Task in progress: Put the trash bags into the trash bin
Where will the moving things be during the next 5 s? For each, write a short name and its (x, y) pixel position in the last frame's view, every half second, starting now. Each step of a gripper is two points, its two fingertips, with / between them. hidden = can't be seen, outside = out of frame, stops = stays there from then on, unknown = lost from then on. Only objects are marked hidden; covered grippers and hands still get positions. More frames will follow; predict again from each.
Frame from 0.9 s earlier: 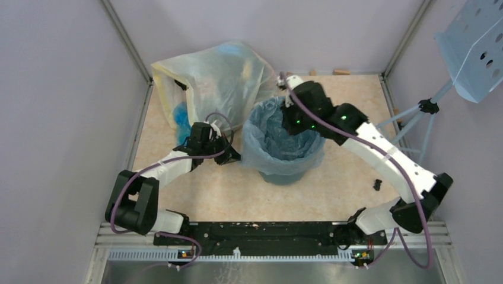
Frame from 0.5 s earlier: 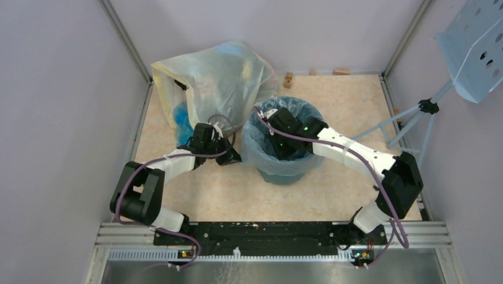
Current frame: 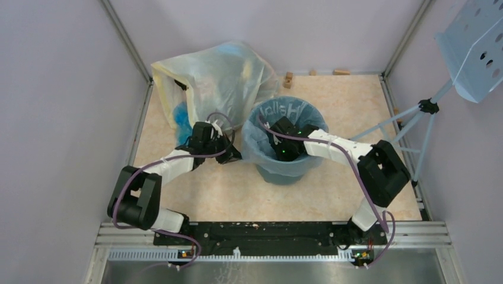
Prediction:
blue trash bin: (284, 141) (285, 141) (286, 141) (287, 140) (285, 141) (285, 141) (285, 141) (286, 138) (289, 132) (283, 113) (281, 105)
translucent blue trash bag: (284, 137) (284, 135) (286, 136) (286, 135) (285, 135) (285, 135) (285, 135) (286, 132) (289, 126) (282, 104) (280, 95)
robot's left gripper: (244, 157)/(244, 157) (242, 152)/(243, 151) (242, 157)/(242, 157) (238, 158)/(244, 155) (213, 149)/(229, 140) (223, 115)/(241, 108) (240, 111)/(257, 112) (250, 114)/(257, 116) (260, 109)/(260, 109) (255, 88)/(255, 88) (246, 79)/(259, 81)
robot's right gripper: (283, 167)/(283, 167) (282, 173)/(283, 173) (285, 170)/(285, 170) (286, 170)/(286, 170) (284, 164)/(285, 164) (275, 142)/(282, 139) (288, 125)/(308, 116) (310, 110)/(333, 105) (316, 109)/(338, 106) (328, 115)/(351, 113) (321, 136)/(341, 133)

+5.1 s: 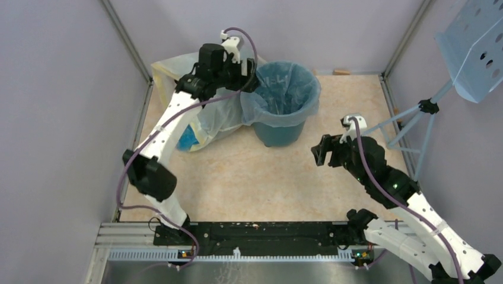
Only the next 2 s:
robot's left gripper: (240, 79)/(259, 83) (212, 132)/(232, 136) (200, 158)/(221, 158) (187, 150)/(208, 150) (182, 149)/(203, 149)
robot's right gripper: (314, 147)/(333, 144) (313, 155)/(334, 155) (321, 154)/(344, 155) (340, 143)/(363, 147) (335, 138)/(358, 139)

